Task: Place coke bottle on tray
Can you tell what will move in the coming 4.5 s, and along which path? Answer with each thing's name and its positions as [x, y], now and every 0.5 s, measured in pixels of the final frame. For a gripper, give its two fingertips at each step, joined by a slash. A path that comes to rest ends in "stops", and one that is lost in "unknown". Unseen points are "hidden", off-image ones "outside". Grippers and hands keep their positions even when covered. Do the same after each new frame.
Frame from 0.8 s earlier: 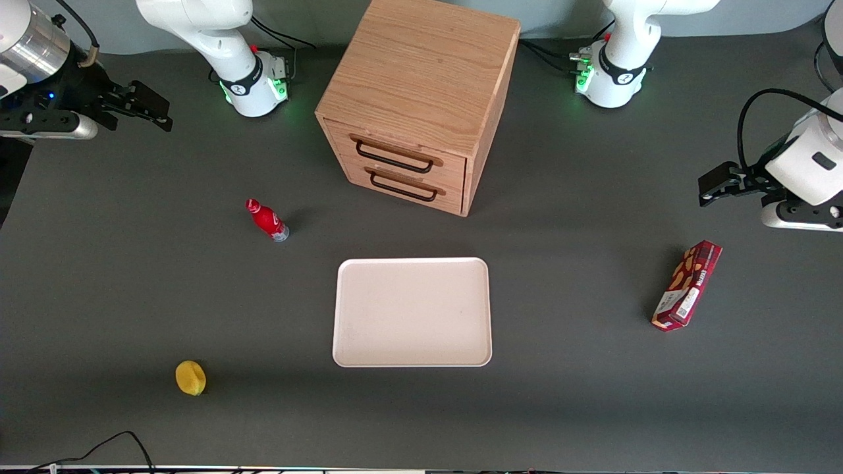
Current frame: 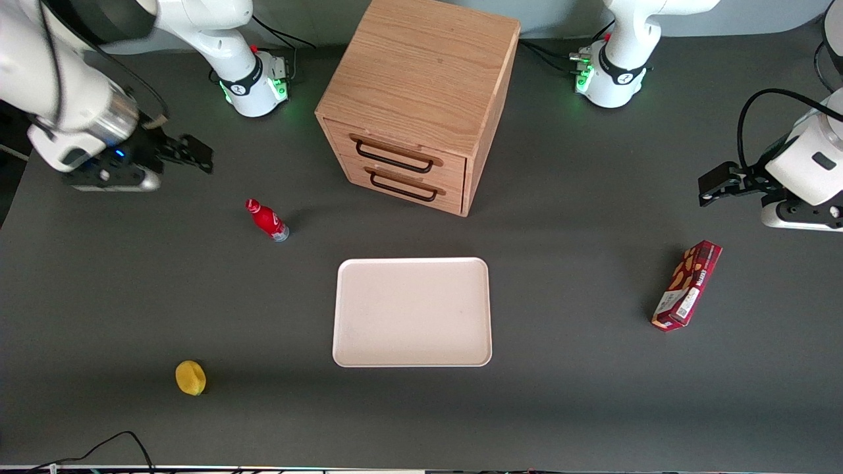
red coke bottle: [269, 221] [269, 221] [269, 221] [268, 221] [259, 218] [249, 229] [309, 299] [343, 341] [348, 345] [350, 345]
left gripper: [211, 171]/[211, 154] [230, 187]/[233, 170] [249, 202]/[255, 187] [258, 210]/[266, 195] [244, 203]/[252, 188] [229, 214]/[238, 199] [296, 296]/[304, 281] [333, 340]/[343, 326] [341, 340]/[351, 328] [345, 338]/[354, 327]

